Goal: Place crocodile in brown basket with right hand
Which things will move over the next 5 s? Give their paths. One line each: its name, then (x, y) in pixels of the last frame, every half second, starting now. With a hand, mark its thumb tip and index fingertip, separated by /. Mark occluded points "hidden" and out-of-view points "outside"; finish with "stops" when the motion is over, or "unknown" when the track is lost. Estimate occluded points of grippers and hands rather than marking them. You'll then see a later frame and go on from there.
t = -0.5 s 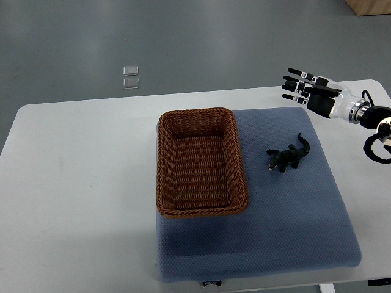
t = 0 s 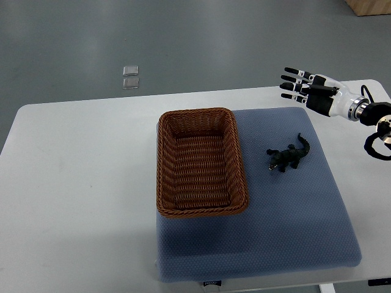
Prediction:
dark green toy crocodile: (289, 155) (289, 155) (289, 155) (289, 155) (289, 155) (289, 155) (289, 155) (285, 154) (279, 151) (278, 147) (277, 138)
white and black robot hand: (302, 89)/(285, 69) (298, 105)/(278, 78) (294, 120)/(270, 88) (297, 138)/(267, 105) (307, 153)/(270, 125) (306, 159)/(271, 132) (302, 163)/(267, 138) (295, 163)/(265, 144) (290, 160)/(267, 148) (288, 156)/(266, 144) (287, 147)/(265, 135)

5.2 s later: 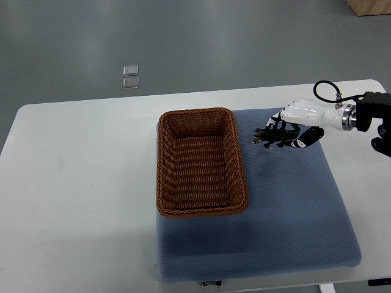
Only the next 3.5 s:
dark green toy crocodile: (277, 135) (248, 139) (220, 144) (191, 148) (195, 163) stops
white and black robot hand: (287, 143)/(265, 132) (262, 146)/(238, 134) (236, 149)/(210, 136) (210, 151)/(183, 137) (227, 137)/(202, 101) (257, 111)/(239, 74) (290, 91)/(267, 72) (294, 87)/(274, 71)

